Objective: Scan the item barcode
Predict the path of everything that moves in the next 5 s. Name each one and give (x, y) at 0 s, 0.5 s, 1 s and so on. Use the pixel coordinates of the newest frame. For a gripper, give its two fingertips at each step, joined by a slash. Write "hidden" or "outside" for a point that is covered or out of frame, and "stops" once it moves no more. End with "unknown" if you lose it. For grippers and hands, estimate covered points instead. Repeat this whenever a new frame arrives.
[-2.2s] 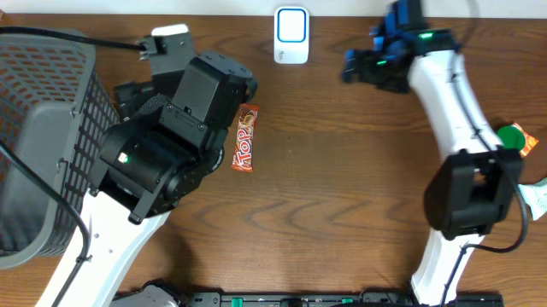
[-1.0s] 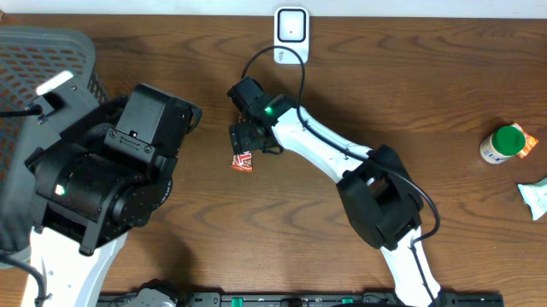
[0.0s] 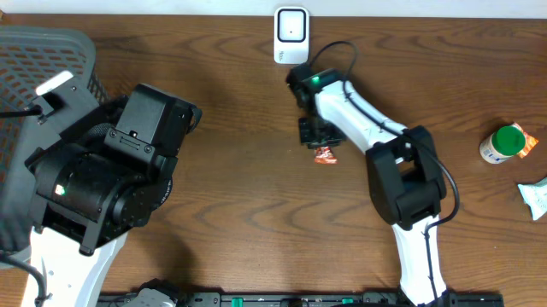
red candy bar: (320, 130) (321, 130) (322, 130) (323, 130) (325, 136) (328, 142) (328, 145) (328, 145) (328, 145) (328, 145) (323, 147)
robot's right gripper: (318, 146)/(331, 145) (327, 121)/(327, 121) (323, 128)/(323, 128) (323, 146)/(323, 146) (325, 123)/(325, 123) (332, 142)/(332, 142) (331, 138)/(338, 138) (300, 166)/(336, 149) (322, 183)/(353, 162) (325, 171)/(343, 157) (334, 163)/(334, 163)

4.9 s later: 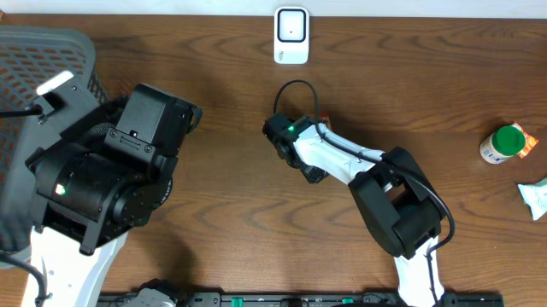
red candy bar: (327, 146) (311, 152) (296, 159) (288, 171) (291, 179) (280, 189) (278, 192) (278, 192) (277, 192) (275, 193) (306, 176)
robot's right gripper: (335, 163)/(335, 163) (298, 167)/(298, 167) (300, 177)/(300, 177) (291, 187)/(291, 187) (300, 196)/(300, 196) (316, 185)/(329, 200) (313, 168)/(341, 174) (275, 185)/(300, 180) (264, 192)/(285, 187) (277, 192)/(278, 192) (306, 174)/(306, 174)

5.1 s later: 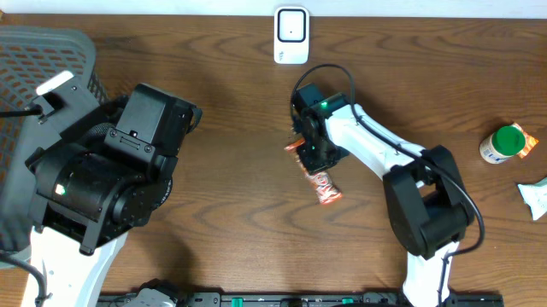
red candy bar: (314, 171) hidden (304, 159) (286, 183) (277, 194) (277, 195) (279, 196) (282, 198) stops
robot's right gripper: (319, 166)/(319, 166) (339, 143)/(339, 143) (310, 150)/(310, 150) (278, 190)/(279, 190) (270, 215)/(273, 206) (279, 191)/(279, 191) (292, 203)/(292, 203) (289, 200)/(289, 200) (285, 197)/(285, 197) (271, 192)/(287, 181) (273, 189)/(290, 167)

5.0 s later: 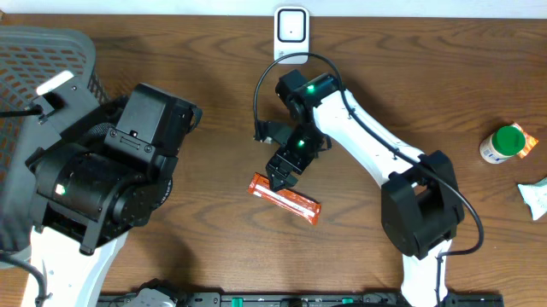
red candy bar: (284, 199) (284, 199) (279, 213) (281, 217) (268, 177) (263, 174) (286, 120) hidden hidden hidden (277, 23)
robot's right gripper: (273, 189)/(290, 167) (275, 203)/(289, 185) (273, 213)/(278, 205) (278, 210)/(278, 210) (265, 173)/(265, 173) (261, 169)/(261, 169) (283, 117)/(283, 117) (290, 52)/(290, 52) outside outside (270, 28)/(270, 28)

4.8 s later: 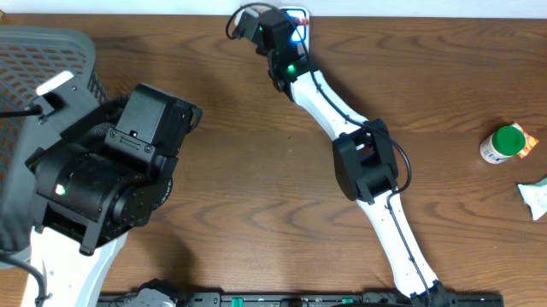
red candy bar: (278, 19) (276, 29) (276, 38) (300, 78) (313, 103) (320, 116) (320, 117) (320, 117) (325, 112) (376, 104) (501, 119)
robot's right gripper: (271, 19)/(271, 19) (268, 35)/(268, 35) (273, 49)/(273, 49) (294, 74)/(294, 74) (364, 77)/(364, 77) (368, 93)/(403, 86) (317, 122)/(345, 107) (311, 117)/(331, 103) (320, 116)/(320, 116) (371, 87)/(371, 87) (514, 83)/(514, 83)

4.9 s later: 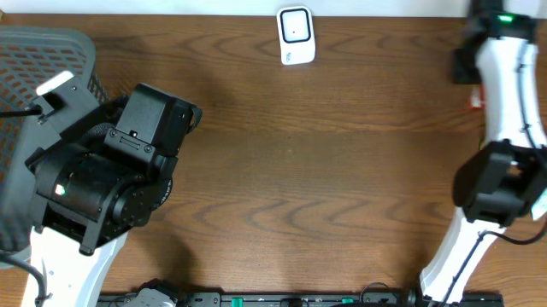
red candy bar: (490, 113) (545, 139) (534, 148) stops
small orange packet: hidden (523, 140) (515, 136) (502, 127) stops
robot's right gripper: (487, 76)/(487, 76) outside (534, 148)/(544, 153) outside (496, 32)/(539, 51) (488, 115)/outside (468, 244)/outside (482, 291)/outside (425, 208)/(508, 184) (402, 175)/(465, 159) (395, 170)/(447, 161)

